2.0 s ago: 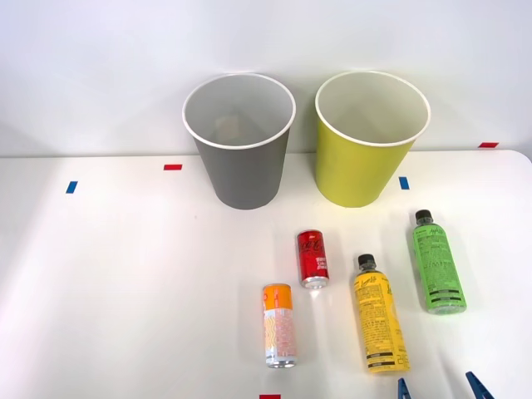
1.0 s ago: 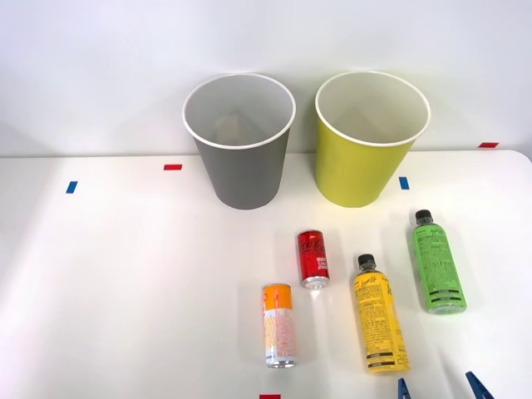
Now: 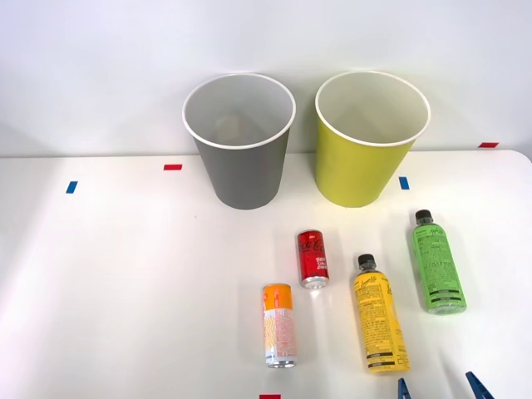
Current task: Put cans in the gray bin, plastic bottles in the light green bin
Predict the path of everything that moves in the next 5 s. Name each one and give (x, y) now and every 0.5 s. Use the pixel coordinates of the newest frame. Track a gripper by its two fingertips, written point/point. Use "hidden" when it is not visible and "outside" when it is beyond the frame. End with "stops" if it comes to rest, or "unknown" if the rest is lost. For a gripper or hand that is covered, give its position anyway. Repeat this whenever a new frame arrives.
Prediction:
robot's right gripper: (405, 383)/(467, 377) (405, 383)/(467, 377) (405, 383)/(467, 377) (405, 383)/(467, 377) (405, 383)/(467, 377) (405, 383)/(467, 377) (406, 383)/(468, 379) (416, 339)/(480, 338) (426, 309)/(491, 320) (424, 281)/(486, 303) (418, 256)/(479, 276)

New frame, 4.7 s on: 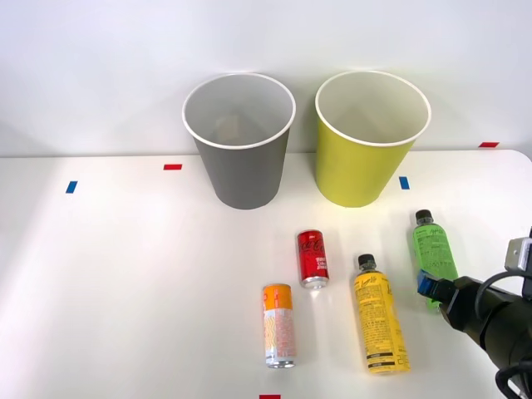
green plastic bottle: (437, 264) (437, 264) (437, 264) (437, 264) (437, 264) (437, 264) (439, 265) (441, 265) (437, 256) (436, 228) (425, 196)
robot's right gripper: (424, 274)/(485, 297) (412, 249)/(474, 263) (408, 239)/(467, 247) (407, 233)/(464, 243) (407, 230)/(462, 239) (407, 237)/(462, 244) (411, 243)/(464, 251) (429, 248)/(451, 249) (427, 239)/(437, 239) (413, 207)/(423, 205) (410, 176)/(420, 174)

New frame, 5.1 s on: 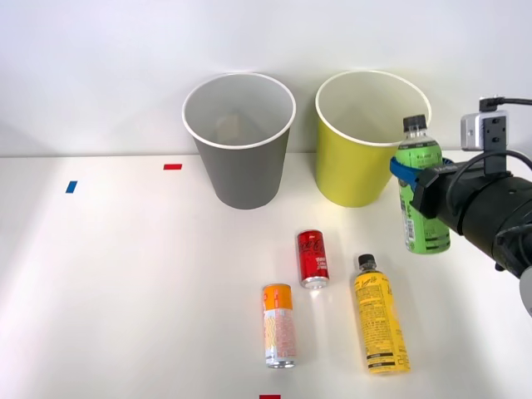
green plastic bottle: (421, 187) (412, 112) (396, 67) (380, 52) (365, 92) (356, 123) (363, 134) (370, 145) (374, 153) stops
robot's right gripper: (405, 161)/(414, 160) (398, 83)/(408, 82) (383, 15)/(392, 16) outside outside (352, 0)/(408, 4) (375, 30)/(431, 36) (417, 94)/(476, 98) (432, 183)/(491, 186) (447, 228)/(505, 235) (454, 264)/(514, 271)

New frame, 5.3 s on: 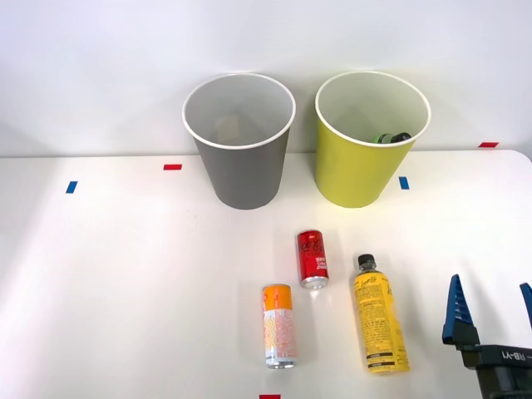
robot's right gripper: (460, 280)/(522, 288) (455, 302)/(523, 312) (444, 312)/(505, 317) (441, 355)/(508, 355) (421, 395)/(489, 391) outside stops

